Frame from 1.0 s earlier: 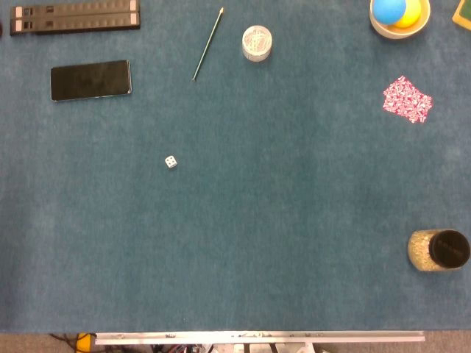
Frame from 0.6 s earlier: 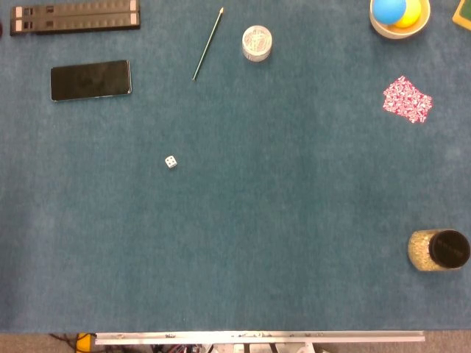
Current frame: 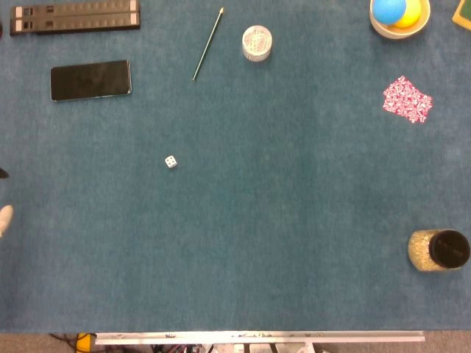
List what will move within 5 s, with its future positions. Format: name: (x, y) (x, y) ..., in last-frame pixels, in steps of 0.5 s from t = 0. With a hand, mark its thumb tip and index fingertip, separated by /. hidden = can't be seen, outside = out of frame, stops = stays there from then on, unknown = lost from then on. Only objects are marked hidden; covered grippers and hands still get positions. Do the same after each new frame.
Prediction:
small white die: (171, 162) (171, 162) (171, 162) (171, 162) (171, 162) (171, 162) (171, 162) (171, 162) (175, 165) (181, 171) (182, 171)
white and black robot hand: (10, 208)/(7, 176) (76, 223)/(70, 183) (126, 215)/(116, 182) (145, 211)/(135, 188) (166, 210)/(155, 191) (173, 202)/(165, 174) (172, 192)/(163, 158) (175, 187)/(164, 155) (181, 192)/(170, 160) (185, 197)/(175, 162) (172, 187)/(160, 146)

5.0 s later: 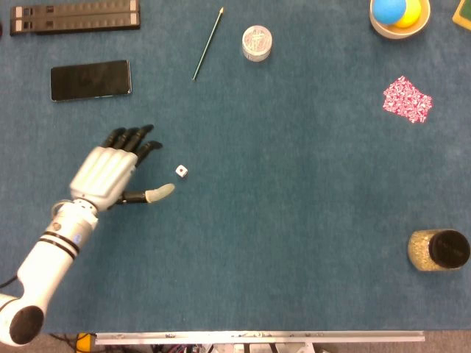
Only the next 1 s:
white and black robot hand: (172, 187)/(160, 146) (67, 187)/(56, 120) (20, 207)/(0, 151)

